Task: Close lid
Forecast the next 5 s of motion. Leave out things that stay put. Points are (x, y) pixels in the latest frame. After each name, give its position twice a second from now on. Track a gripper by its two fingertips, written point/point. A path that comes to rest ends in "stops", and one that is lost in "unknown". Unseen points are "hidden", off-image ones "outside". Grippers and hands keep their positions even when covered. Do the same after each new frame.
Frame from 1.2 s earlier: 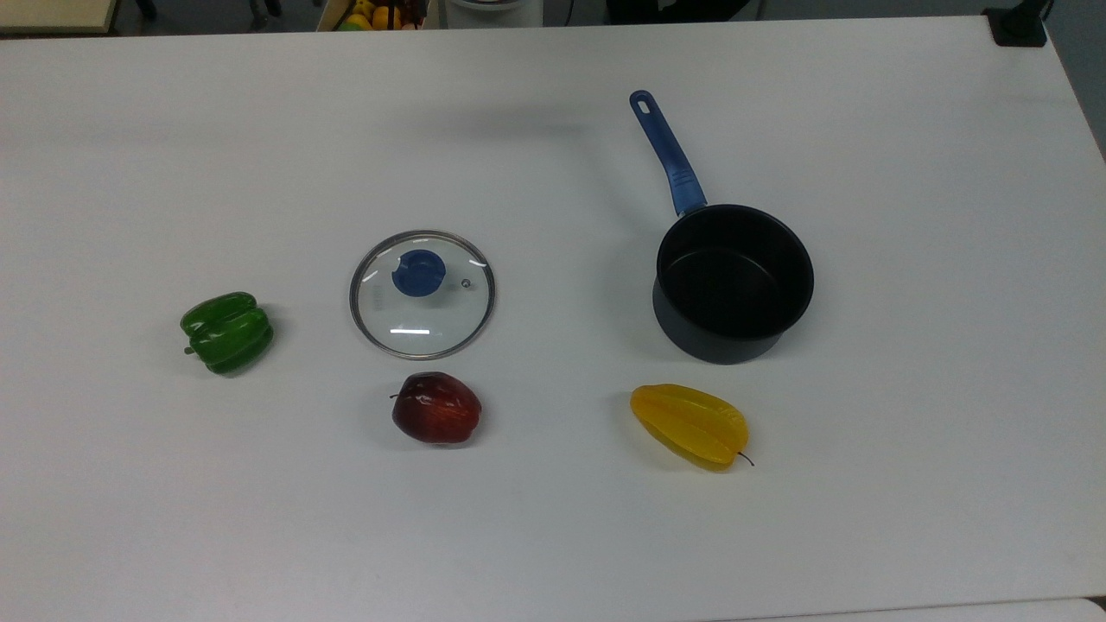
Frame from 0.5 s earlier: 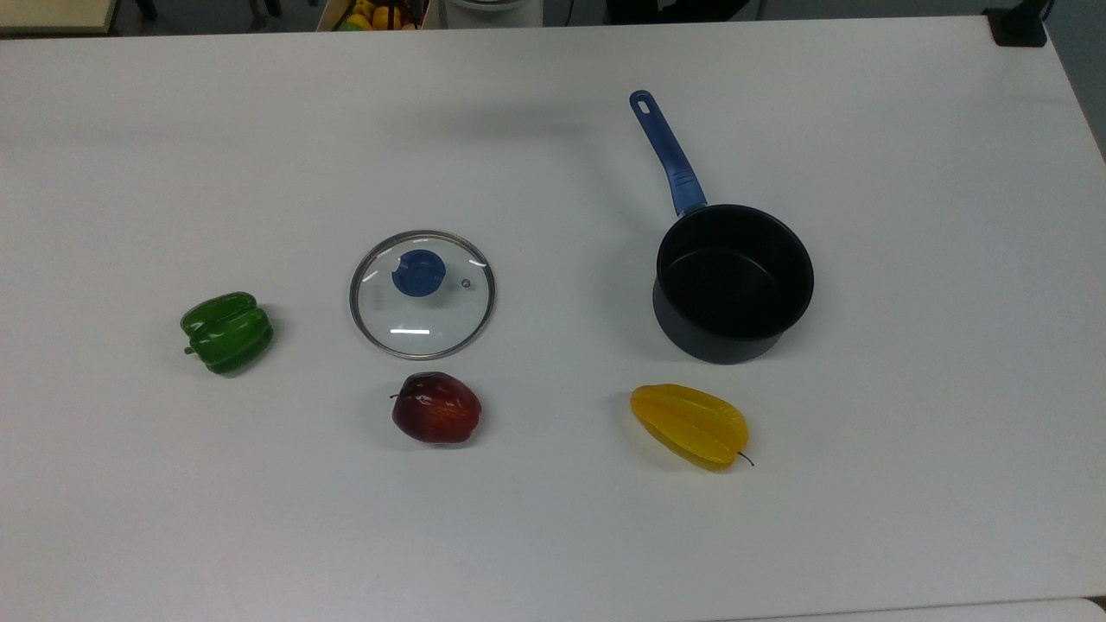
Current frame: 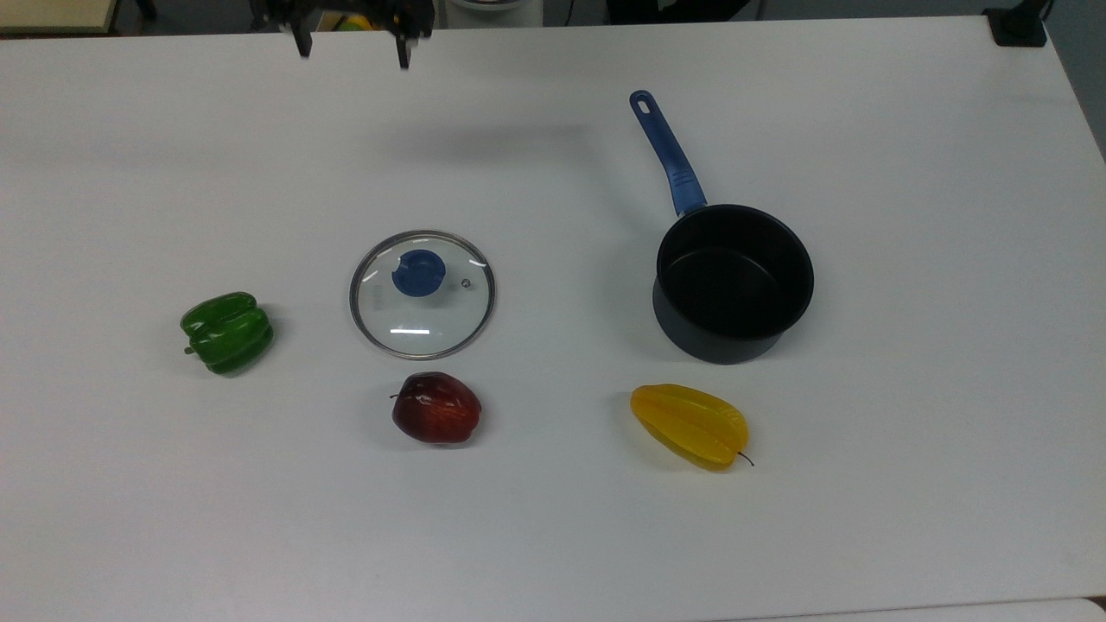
glass lid with blue knob: (422, 294) (422, 294) (422, 294) (422, 294) (422, 294) (422, 294) (422, 294) (419, 294) (407, 266) (485, 239) (623, 230)
gripper: (311, 55)/(401, 65) (328, 181)/(409, 190) (386, 251)/(458, 267) (393, 260)/(464, 277) (390, 272)/(455, 287) (395, 278)/(450, 291) (397, 273)/(450, 286) (397, 272)/(443, 284) (385, 245)/(433, 259) (438, 210)/(492, 223) (604, 201)/(660, 205)

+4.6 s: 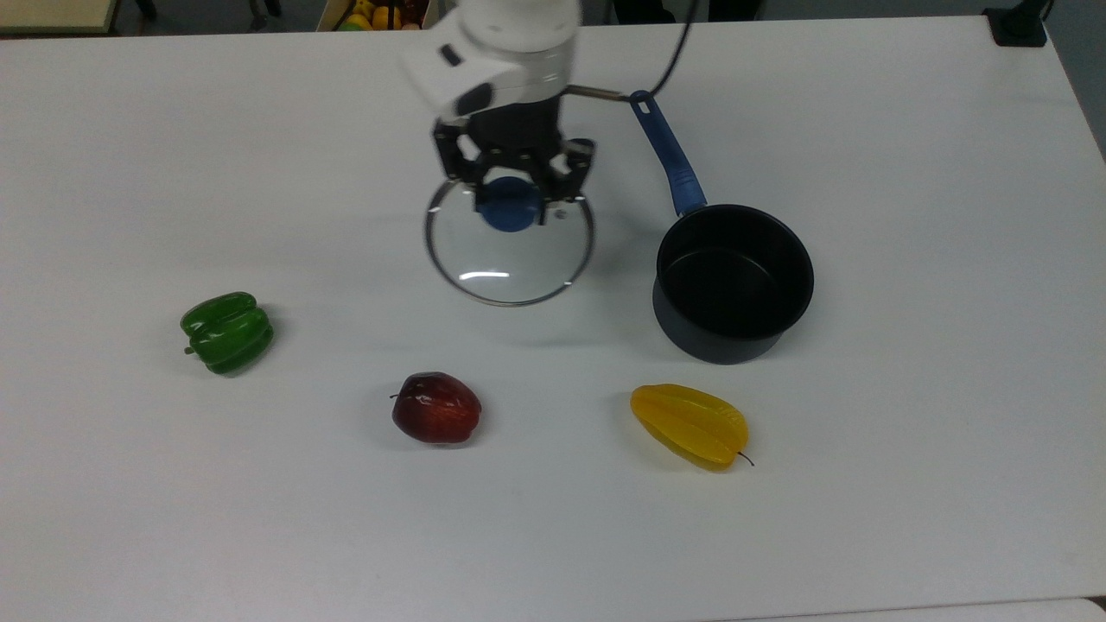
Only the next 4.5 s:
glass lid with blue knob: (510, 233) (662, 229) (712, 252) (743, 271) stops
gripper: (481, 207)/(537, 218) (638, 203)/(693, 204) (720, 228)/(772, 224) (724, 255)/(776, 250) (731, 253)/(782, 247) (730, 253)/(781, 247) (727, 252)/(777, 247) (711, 245)/(783, 238) (683, 236)/(769, 231) (493, 170)/(587, 177)

